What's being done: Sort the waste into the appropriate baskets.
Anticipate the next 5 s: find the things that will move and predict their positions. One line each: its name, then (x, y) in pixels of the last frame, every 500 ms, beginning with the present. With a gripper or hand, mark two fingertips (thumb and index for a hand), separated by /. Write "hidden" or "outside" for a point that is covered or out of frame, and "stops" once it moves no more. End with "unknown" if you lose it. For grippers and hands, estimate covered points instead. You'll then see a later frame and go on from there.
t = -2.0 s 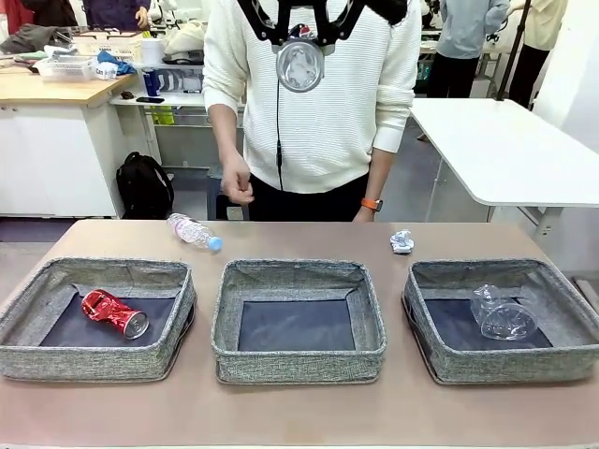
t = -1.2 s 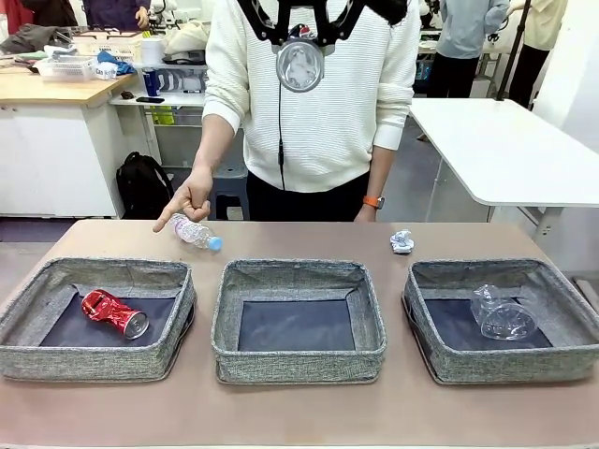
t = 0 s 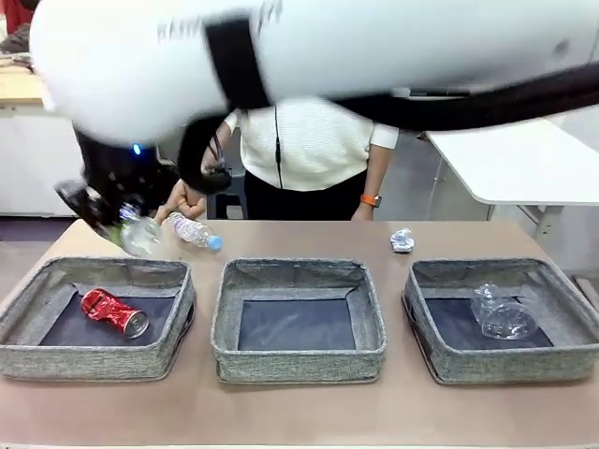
crushed black drink can: (135, 232) (125, 246) (115, 260) (106, 274) (80, 306) (61, 331) (66, 332) stops
hand on the left: (191, 216)/(153, 228) outside outside outside outside outside (242, 216)/(236, 224) (225, 225)/(217, 237) (230, 226)/(222, 237) (243, 227)/(235, 239) (250, 227)/(242, 239)
hand on the right: (351, 224)/(358, 237) outside outside outside outside outside (335, 225)/(343, 237) (329, 224)/(337, 237) (333, 225)/(340, 237) (343, 225)/(351, 238) (351, 225)/(358, 238)
robot's right gripper: (143, 231)/(120, 239) (145, 241)/(123, 251) (98, 267)/(80, 278) (121, 252)/(73, 280) (120, 253)/(75, 280) (135, 236)/(86, 265) (236, 191)/(183, 220) (248, 197)/(192, 226) (297, 214)/(229, 228) (421, 224)/(361, 202) (502, 153)/(493, 92)

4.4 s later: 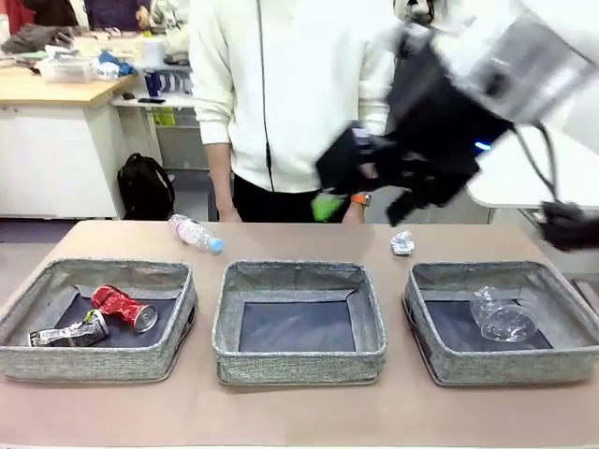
hand on the left: (241, 227)/(233, 239) (250, 227)/(241, 239) stops
hand on the right: (342, 225)/(349, 238) (350, 225)/(358, 238) (352, 225)/(359, 238) (353, 225)/(360, 238) (352, 225)/(360, 238) (352, 225)/(361, 236) (354, 222)/(363, 231) (359, 212)/(378, 225) (366, 199)/(395, 219) stops
robot's left gripper: outside outside outside outside/(5, 252) outside stops
robot's right gripper: (394, 221)/(326, 209) (496, 161)/(476, 103) (498, 183)/(514, 125) (491, 231)/(504, 184) (497, 225)/(511, 176) (497, 226)/(511, 177) (497, 226)/(512, 177) (497, 226)/(512, 177) (498, 226)/(512, 177) (494, 243)/(476, 222) (506, 226)/(471, 230)

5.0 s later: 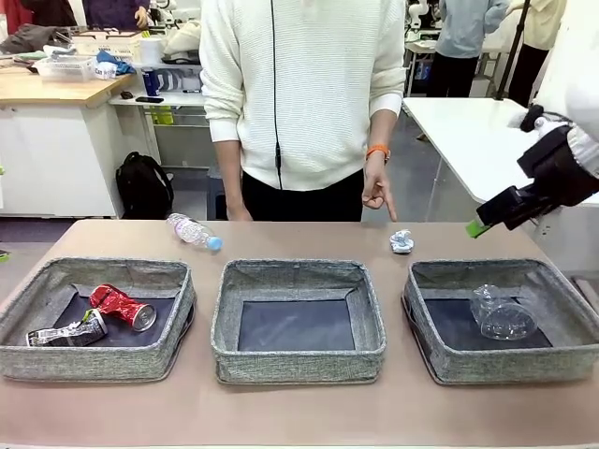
crumpled white paper: (402, 242) (402, 242) (402, 242) (402, 242) (402, 242) (402, 242) (402, 242) (402, 242) (402, 242) (412, 239) (433, 231)
hand on the left: (253, 226)/(244, 239) (252, 226)/(244, 239) (252, 226)/(243, 239) (253, 226)/(245, 239) (253, 226)/(244, 239) (253, 226)/(245, 239) (254, 226)/(245, 239) (251, 226)/(243, 239) (250, 226)/(242, 239) (247, 226)/(238, 239) (238, 226)/(230, 239)
hand on the right: (366, 199)/(395, 221) (366, 200)/(395, 222) (367, 201)/(395, 222) (367, 201)/(396, 223) (366, 201)/(393, 224) (365, 201)/(392, 223) (365, 201)/(392, 223) (364, 200)/(391, 222) (364, 200)/(391, 222) (360, 203)/(384, 224) (351, 214)/(367, 231)
robot's right gripper: (506, 226)/(471, 230) (473, 205)/(441, 213) (434, 218)/(406, 224) (430, 218)/(402, 224) (422, 226)/(394, 230) (420, 233)/(392, 237) (409, 237)/(389, 239) (406, 238)/(391, 240) (401, 237)/(398, 238) (411, 233)/(409, 233) (457, 206)/(455, 207)

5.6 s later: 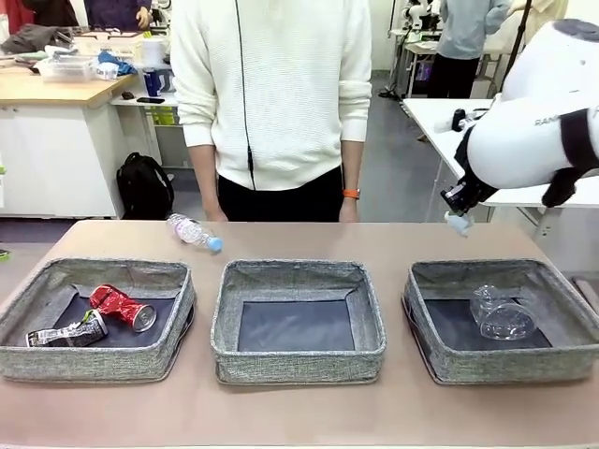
crumpled white paper: (459, 222) (397, 176) (335, 130) (311, 104) (317, 87) (317, 76) (316, 67) stops
hand on the left: (228, 226)/(220, 239) (239, 226)/(231, 239) (250, 226)/(242, 239) (256, 226)/(247, 239) stops
hand on the right: (340, 226)/(346, 239) (346, 226)/(353, 238) (352, 226)/(360, 238) (356, 225)/(364, 238) (358, 225)/(366, 238) (357, 225)/(364, 238) (353, 223)/(359, 235) (338, 208)/(337, 224) (324, 194)/(316, 212) (314, 193)/(316, 217) (306, 195)/(321, 225)
robot's right gripper: (455, 213)/(453, 214) (417, 181)/(413, 181) (325, 134)/(321, 134) (312, 92)/(308, 92) (319, 87)/(315, 87) (320, 67)/(315, 67) stops

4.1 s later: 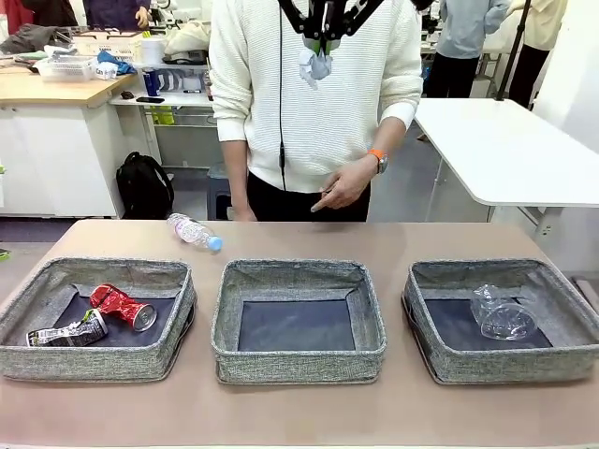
crumpled white paper: (316, 67) (316, 67) (316, 67) (315, 82) (324, 210) (319, 291) (307, 300) (308, 331) stops
hand on the left: (256, 226)/(248, 239) (256, 226)/(248, 239) (256, 226)/(248, 239) (256, 226)/(247, 239) (255, 226)/(246, 239) (254, 226)/(245, 239) (253, 226)/(244, 239) (252, 226)/(243, 239) (248, 225)/(239, 236) (241, 224)/(233, 235) (231, 225)/(223, 237)
hand on the right: (321, 191)/(312, 210) (312, 193)/(317, 219) (306, 195)/(321, 225) (306, 195)/(321, 225) (306, 195)/(321, 225) (305, 195)/(321, 225) (303, 196)/(319, 225) (303, 196)/(319, 225) (307, 196)/(319, 220) (315, 201)/(324, 221) (329, 216)/(338, 231)
robot's right gripper: (318, 68)/(314, 68) (319, 68)/(314, 68) (319, 68)/(314, 67) (317, 79)/(313, 79) (329, 205)/(325, 205) (321, 296)/(318, 296) (308, 294)/(303, 294) (317, 291)/(295, 292) (331, 281)/(287, 281) (389, 239)/(339, 231) (404, 234)/(350, 226)

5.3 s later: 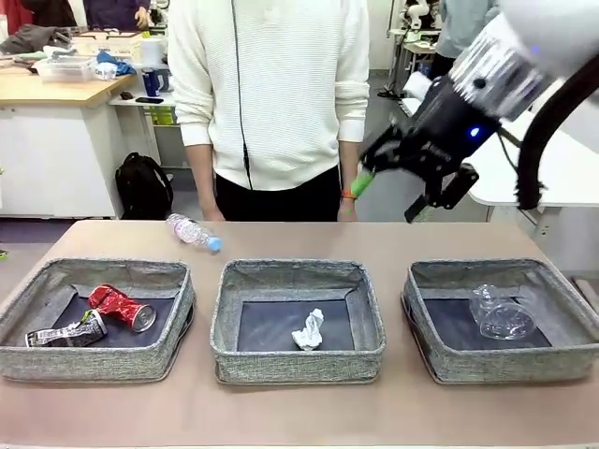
hand on the left: (226, 225)/(217, 238) (236, 225)/(227, 238) (243, 226)/(235, 238) (248, 226)/(240, 238) (252, 226)/(243, 238) (254, 223)/(243, 234) (236, 196)/(212, 210) stops
hand on the right: (338, 225)/(345, 238) (341, 225)/(349, 237) (345, 225)/(353, 237) (350, 225)/(357, 237) stops
robot's left gripper: outside outside outside outside outside outside outside outside (7, 183)/(17, 254) (133, 172)/(132, 193) (186, 209)/(177, 186)
robot's right gripper: (407, 215)/(358, 184) (406, 206)/(391, 129) (510, 220)/(510, 140) (518, 224)/(518, 147) stops

